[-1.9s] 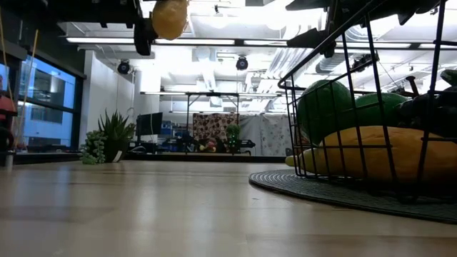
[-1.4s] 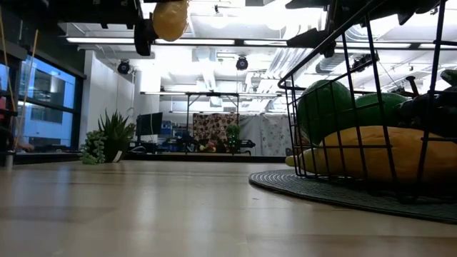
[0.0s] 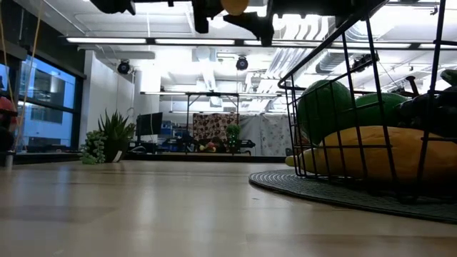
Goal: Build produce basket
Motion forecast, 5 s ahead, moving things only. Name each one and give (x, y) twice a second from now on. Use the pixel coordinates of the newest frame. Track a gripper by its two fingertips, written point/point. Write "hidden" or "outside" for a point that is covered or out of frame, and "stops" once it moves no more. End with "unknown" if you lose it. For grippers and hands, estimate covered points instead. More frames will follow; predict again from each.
yellow potato: (235, 0) (237, 0) (238, 1) (252, 1) (269, 2) (290, 5) (312, 9) (312, 8) hidden (427, 2) (427, 28)
robot's left gripper: outside outside outside outside (215, 4)/outside (178, 22)/outside stops
robot's right gripper: outside/(226, 15) outside/(224, 24) outside/(224, 18) outside/(224, 18) outside/(250, 17) (282, 22)/(280, 39) (300, 4)/(295, 25) (300, 4)/(295, 24) outside outside/(447, 25) outside

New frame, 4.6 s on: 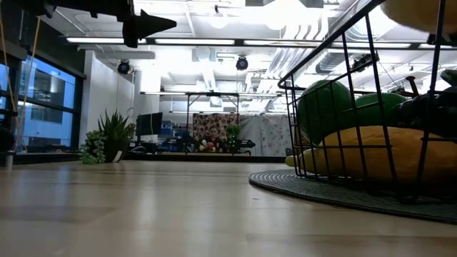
yellow potato: (427, 2) (428, 35) (428, 67) (431, 72) (438, 76) stops
robot's left gripper: (177, 22)/outside (177, 22)/outside (177, 22)/outside (177, 22)/outside (177, 18)/outside (177, 15)/outside (178, 14)/outside (178, 14)/outside (178, 14)/outside outside outside
robot's right gripper: outside outside outside outside/(429, 33) outside/(349, 17) outside/(304, 16) outside/(304, 4) outside/(302, 19) outside/(302, 23) stops

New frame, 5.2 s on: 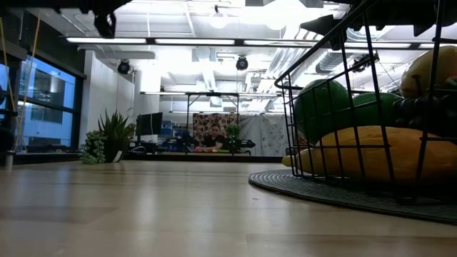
robot's left gripper: outside (126, 25)/(126, 25) (126, 56)/(126, 56) (126, 72)/(126, 72) stops
robot's right gripper: outside/(302, 23) outside/(302, 27) (310, 2)/(302, 32) (311, 1)/(305, 30) (347, 19)/(347, 21) (362, 25)/(362, 25) (367, 26)/(367, 26) (357, 65)/(357, 65) stops

